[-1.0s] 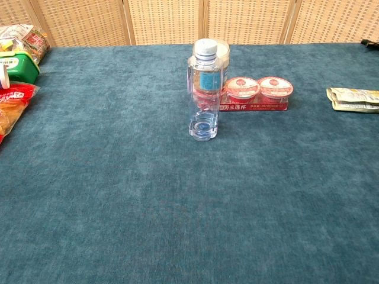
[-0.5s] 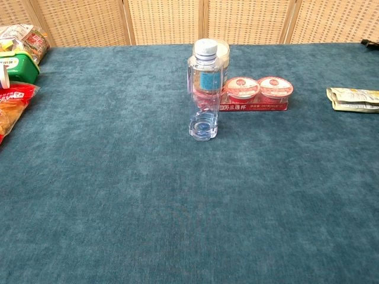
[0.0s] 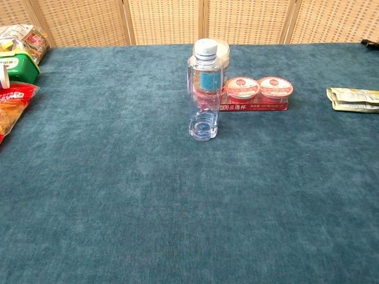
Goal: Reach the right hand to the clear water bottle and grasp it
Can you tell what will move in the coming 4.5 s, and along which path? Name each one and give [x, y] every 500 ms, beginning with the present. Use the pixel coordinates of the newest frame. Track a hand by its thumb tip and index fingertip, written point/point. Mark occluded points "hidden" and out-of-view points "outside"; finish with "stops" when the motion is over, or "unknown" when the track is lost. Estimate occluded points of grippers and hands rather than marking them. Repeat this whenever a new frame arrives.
clear water bottle with white cap: [204, 92] [204, 92] [204, 92] [204, 92] [204, 92] [204, 92] [203, 92] [202, 95] [204, 101] [208, 104]
five-fingered robot hand: outside outside [312, 98]/[285, 24] [280, 96]/[254, 26] [247, 89]/[224, 28] [232, 93]/[210, 36] [216, 101]/[195, 45] [203, 108]/[186, 57] [195, 106]/[188, 63] [191, 99]/[194, 64]

